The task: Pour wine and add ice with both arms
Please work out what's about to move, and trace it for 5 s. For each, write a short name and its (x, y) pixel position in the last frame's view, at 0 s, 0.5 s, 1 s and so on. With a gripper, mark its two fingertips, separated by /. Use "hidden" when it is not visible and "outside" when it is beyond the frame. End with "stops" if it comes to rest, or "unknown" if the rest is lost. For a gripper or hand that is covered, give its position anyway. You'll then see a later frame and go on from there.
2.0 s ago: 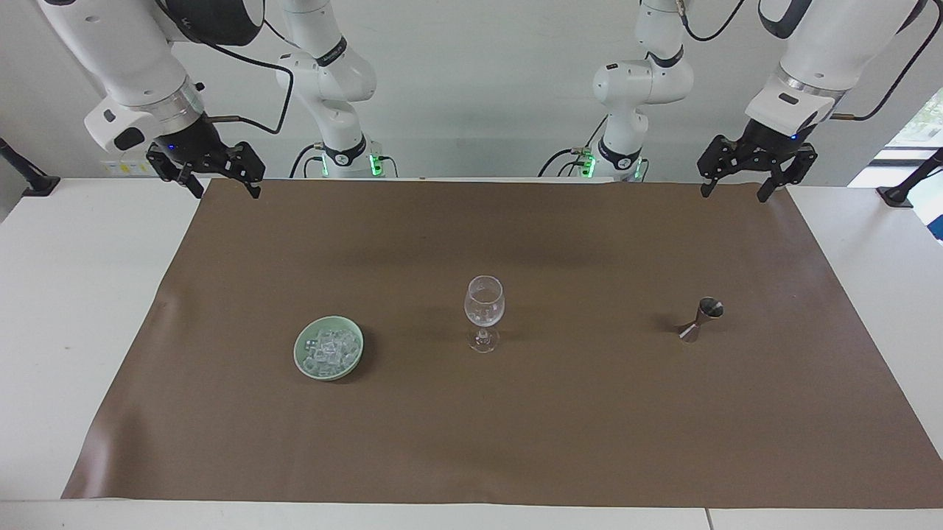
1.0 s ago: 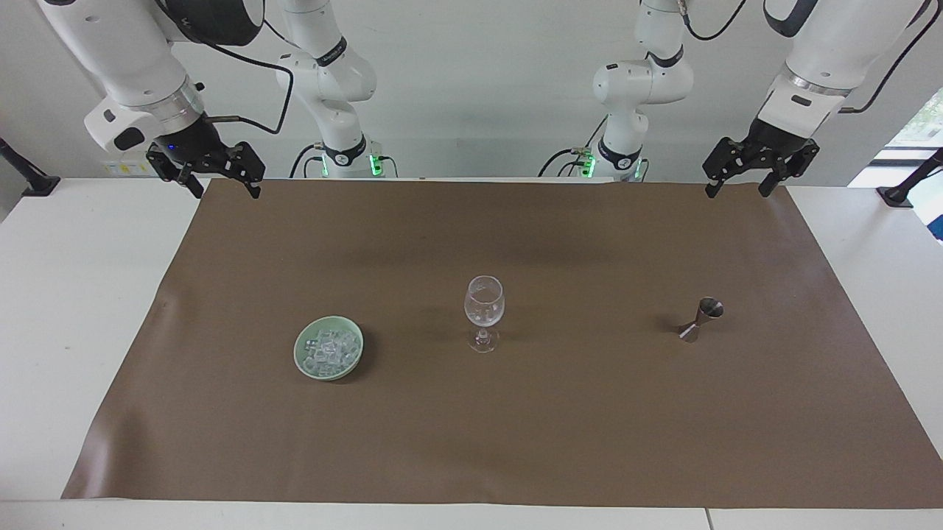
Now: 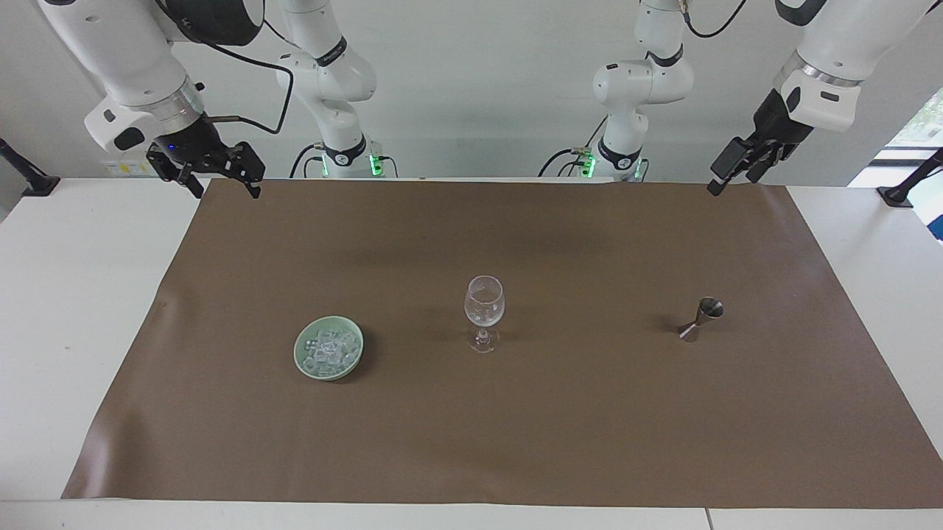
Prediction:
robot's left gripper: (715, 191)/(750, 179) (726, 200)/(754, 184) (742, 231)/(750, 209) (737, 272)/(732, 240) (748, 288)/(735, 254) (761, 290)/(742, 256) (755, 302)/(736, 268) (740, 315)/(717, 281) (722, 325)/(697, 292) (721, 334)/(693, 301) (715, 339)/(686, 306)

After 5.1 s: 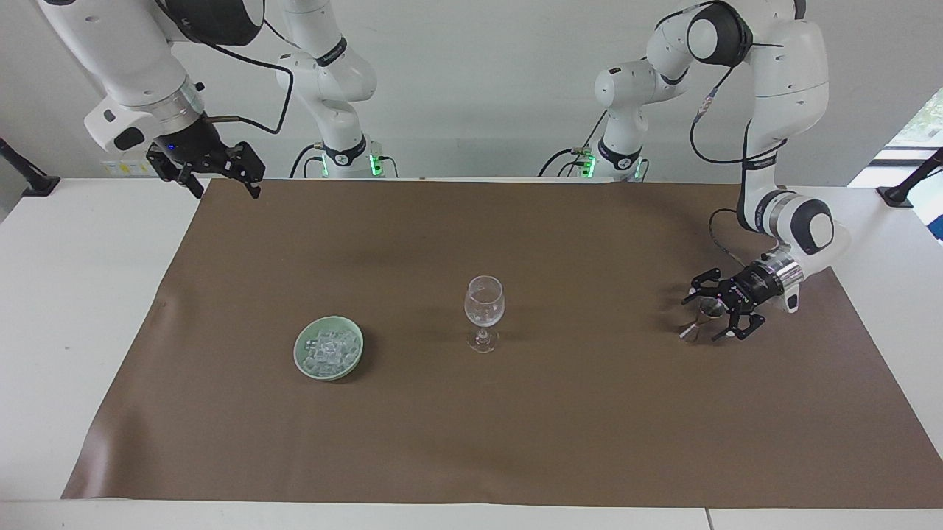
metal jigger: (700, 319) (700, 319) (700, 319) (700, 319) (700, 319) (700, 319) (697, 320) (686, 323) (660, 332) (630, 339) (594, 332)
robot's left gripper: (714, 339)/(685, 306) (711, 340)/(683, 308) (703, 338)/(684, 315) (703, 338)/(685, 317) (702, 336)/(687, 319) (698, 332)/(691, 324) (697, 332)/(690, 324) (681, 334)/(675, 326) (658, 351)/(651, 343) (629, 357)/(622, 348) (587, 348)/(579, 340)

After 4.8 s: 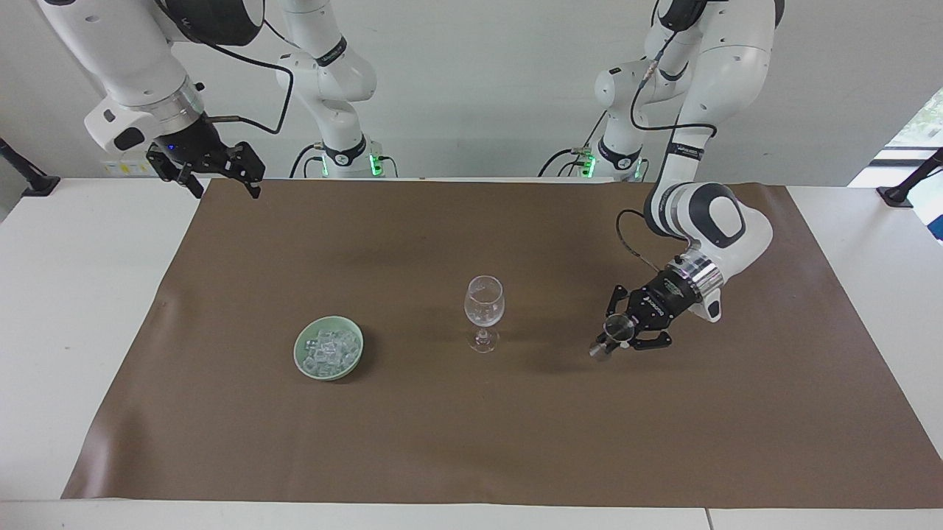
metal jigger: (610, 337) (567, 324) (550, 314) (537, 307) (528, 302) stops
robot's left gripper: (608, 352)/(600, 343) (563, 340)/(556, 331) (541, 331)/(534, 322) (536, 324)/(529, 316) (529, 320)/(522, 313) (524, 318)/(518, 311) (525, 317)/(519, 311) (520, 313)/(514, 308) (523, 314)/(517, 309) stops

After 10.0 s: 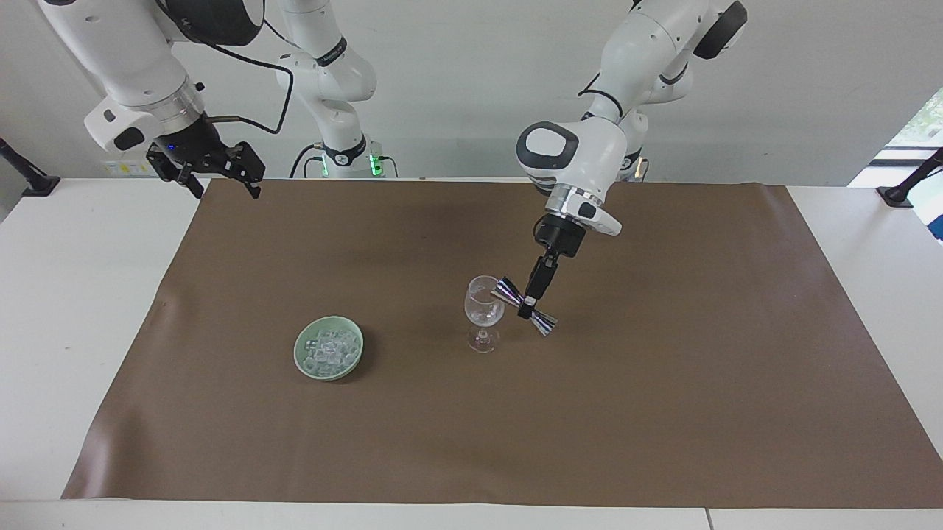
metal jigger: (525, 306) (524, 306) (523, 306) (523, 306) (523, 306) (524, 308) (528, 309) (523, 305) (528, 309) (542, 321) (566, 332)
robot's left gripper: (524, 318)/(524, 317) (524, 318)/(524, 317) (524, 318)/(524, 317) (524, 318)/(525, 318) (524, 319)/(525, 319) (525, 319)/(526, 319) (529, 321)/(529, 320) (521, 317)/(520, 315) (527, 320)/(524, 318) (542, 333)/(538, 330) (566, 346)/(561, 343)

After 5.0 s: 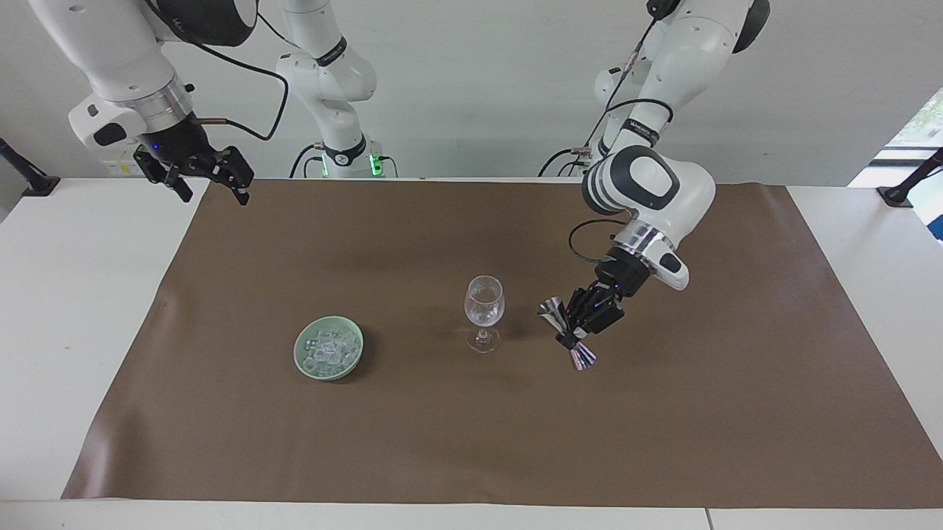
metal jigger: (567, 333) (579, 333) (588, 322) (618, 311) (657, 299) (681, 293) (698, 303) (708, 308) (707, 312) (708, 316) (709, 321)
robot's left gripper: (568, 347)/(563, 343) (577, 344)/(573, 341) (582, 336)/(578, 330) (614, 324)/(610, 316) (653, 315)/(648, 306) (676, 308)/(671, 299) (691, 317)/(685, 309) (703, 322)/(697, 314) (702, 324)/(696, 316) (705, 330)/(699, 322) (704, 334)/(697, 326)
robot's right gripper: (190, 198)/(243, 201) (226, 228)/(274, 235) (281, 287)/(325, 292) (283, 318)/(327, 322) (287, 330)/(330, 334) (303, 346)/(341, 348) (309, 349)/(340, 351) (310, 350)/(339, 351) stops

